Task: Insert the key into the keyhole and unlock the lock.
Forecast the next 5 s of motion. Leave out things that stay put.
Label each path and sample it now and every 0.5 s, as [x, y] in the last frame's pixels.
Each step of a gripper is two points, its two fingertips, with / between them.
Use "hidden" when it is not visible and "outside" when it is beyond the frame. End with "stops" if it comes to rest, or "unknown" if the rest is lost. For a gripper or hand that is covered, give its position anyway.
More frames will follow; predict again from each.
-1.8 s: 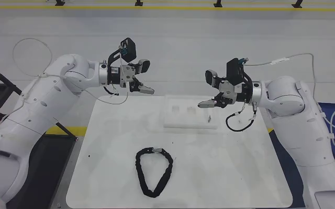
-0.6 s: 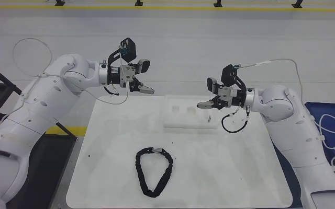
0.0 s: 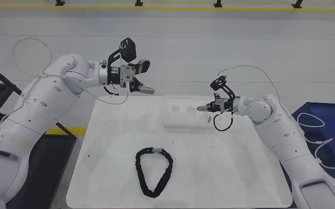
small silver key: [209, 119] [209, 119] [209, 119] [209, 119] [209, 119] [209, 119] [209, 119] [207, 118] [204, 112] [200, 110] [203, 111]
robot's right gripper: [197, 110]/[213, 99] [198, 110]/[217, 107] [196, 113]/[216, 111] [196, 114]/[216, 112] [194, 121]/[215, 118] [199, 120]/[211, 118] [203, 121]/[211, 120] [207, 119]/[208, 119] [206, 113]/[206, 113] [199, 110]/[199, 109] [200, 113]/[200, 113]

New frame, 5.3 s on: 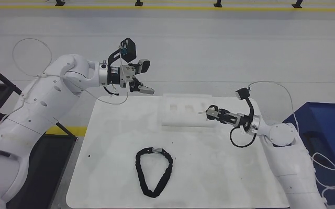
black chain lock: [154, 170] [154, 170] [154, 170] [154, 170] [154, 170] [154, 170] [154, 170] [154, 170] [155, 170] [160, 167] [174, 154]
robot's left gripper: [149, 64]/[154, 93] [150, 66]/[155, 95] [154, 98]/[157, 123] [155, 122]/[156, 148] [154, 126]/[154, 151] [155, 129]/[155, 155] [156, 133]/[153, 162] [157, 138]/[154, 166] [158, 149]/[158, 151] [167, 145]/[166, 146] [182, 135]/[182, 136]
robot's right gripper: [206, 111]/[206, 111] [208, 111]/[208, 111] [208, 111]/[208, 111] [208, 111]/[208, 111] [208, 111]/[208, 111] [208, 111]/[208, 111] [208, 111]/[208, 111] [208, 111]/[208, 111] [208, 111]/[208, 111] [208, 111]/[208, 111] [202, 117]/[202, 117]

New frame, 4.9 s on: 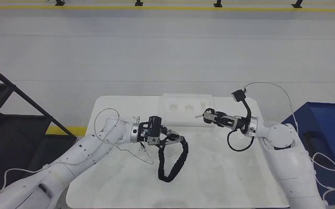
small silver key: [202, 115] [201, 122] [202, 120] [199, 125] [198, 124] [196, 123] [195, 123] [195, 123] [194, 122] [193, 122] [192, 122]
black chain lock: [172, 157] [183, 140] [181, 146] [182, 135] [182, 134] stops
robot's left gripper: [180, 138]/[180, 139] [187, 131]/[187, 132] [186, 129]/[186, 130] [184, 121]/[184, 123] [187, 120]/[187, 121] stops
robot's right gripper: [202, 115]/[202, 115] [201, 122]/[201, 121] [202, 120]/[202, 120] [199, 125]/[199, 125] [194, 126]/[194, 126] [194, 123]/[195, 123] [194, 123]/[195, 122] [195, 122]/[195, 121] [194, 122]/[195, 121] [193, 122]/[194, 122] [190, 124]/[191, 124]

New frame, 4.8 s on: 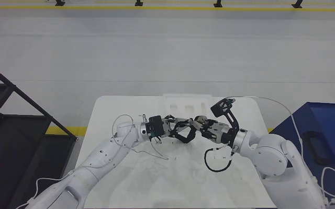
robot's left gripper: [189, 121]/[189, 122] [188, 121]/[189, 122] [188, 121]/[188, 122] [189, 122]/[189, 123] [186, 118]/[187, 119] [186, 117]/[186, 118] [186, 121]/[186, 122] [188, 123]/[188, 124] [185, 124]/[185, 125] [185, 125]/[185, 126] [184, 128]/[184, 129]
robot's right gripper: [192, 123]/[192, 123] [191, 123]/[191, 123] [190, 124]/[190, 124] [187, 125]/[192, 122] [187, 143]/[204, 120] [188, 152]/[202, 123] [188, 149]/[202, 117] [184, 152]/[196, 119] [194, 159]/[194, 121] [195, 157]/[195, 119] [196, 151]/[194, 114]

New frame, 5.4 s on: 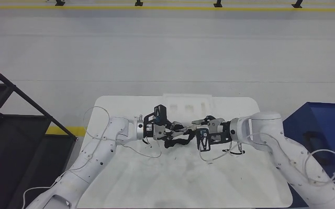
small silver key: [191, 127] [191, 128] [191, 128] [192, 129] [192, 129] [192, 134] [192, 145] [193, 154] stops
black chain lock: [180, 137] [180, 138] [181, 138] [184, 140] [188, 144] [189, 147] [188, 149] stops
robot's left gripper: [184, 129]/[184, 130] [184, 130]/[184, 130] [185, 130]/[185, 131] [185, 132]/[185, 132] [186, 132]/[186, 133] [182, 133]/[183, 134] [180, 146]/[180, 152] [179, 121]/[181, 148] [175, 86]/[179, 116] [171, 64]/[175, 95] [170, 65]/[175, 95]
robot's right gripper: [195, 137]/[194, 122] [194, 134]/[193, 125] [192, 133]/[192, 127] [191, 130]/[191, 129] [190, 130]/[190, 129] [196, 144]/[202, 112] [201, 143]/[208, 111] [204, 138]/[210, 108] [207, 120]/[212, 91] [210, 104]/[215, 73] [211, 103]/[216, 72]

